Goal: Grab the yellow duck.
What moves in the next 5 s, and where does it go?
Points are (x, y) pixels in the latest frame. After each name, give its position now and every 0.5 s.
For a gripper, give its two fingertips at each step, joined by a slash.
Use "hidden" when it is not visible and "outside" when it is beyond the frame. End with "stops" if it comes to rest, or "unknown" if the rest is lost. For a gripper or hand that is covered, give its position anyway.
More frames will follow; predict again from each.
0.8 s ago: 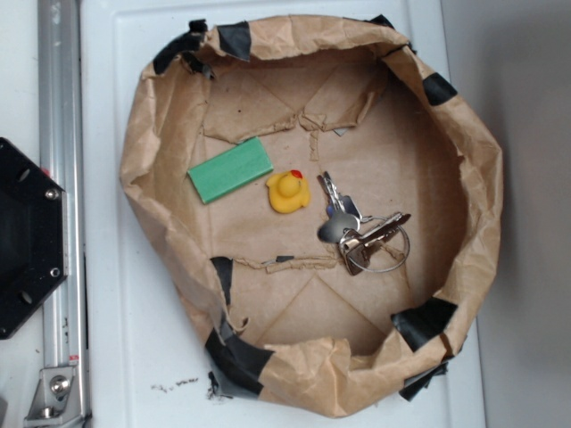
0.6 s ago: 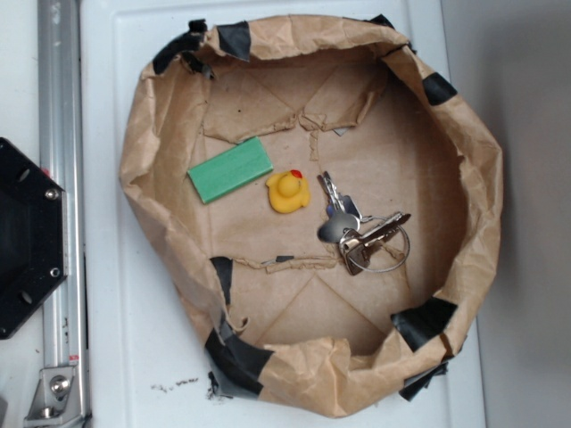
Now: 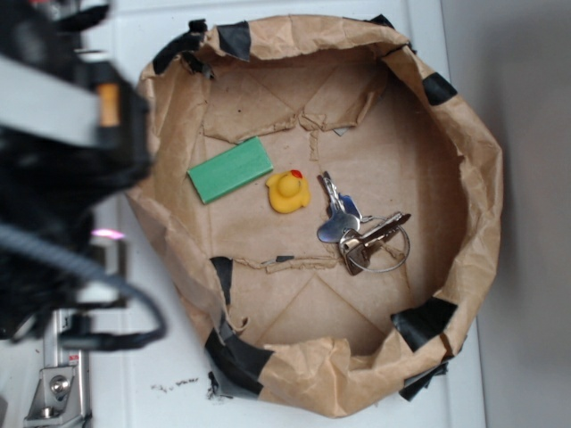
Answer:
black robot gripper: (109, 245)/(107, 111) (272, 219)/(290, 119) (275, 227)/(302, 147) (272, 228)/(299, 149) (269, 229)/(297, 151) (266, 230)/(295, 153) (264, 235)/(293, 159) (263, 241)/(291, 166) (270, 243)/(299, 169) (279, 238)/(308, 165) (271, 221)/(303, 147)

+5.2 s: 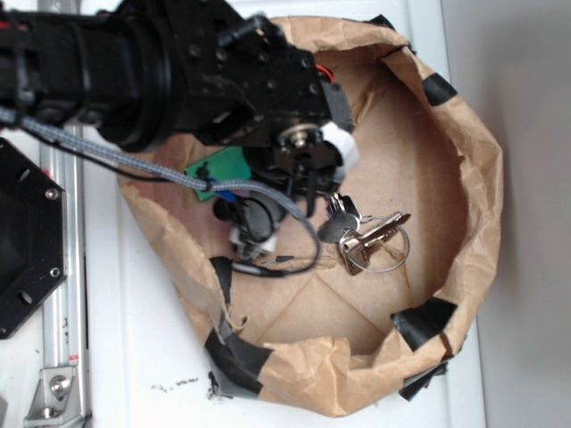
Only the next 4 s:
black robot gripper: (266, 214)/(300, 141) (260, 213)/(295, 142) (261, 209)/(295, 137) (276, 191)/(306, 121) (308, 177)/(333, 109) (309, 177)/(335, 111) (308, 162)/(328, 111) (303, 156)/(319, 113) (326, 160)/(339, 118)

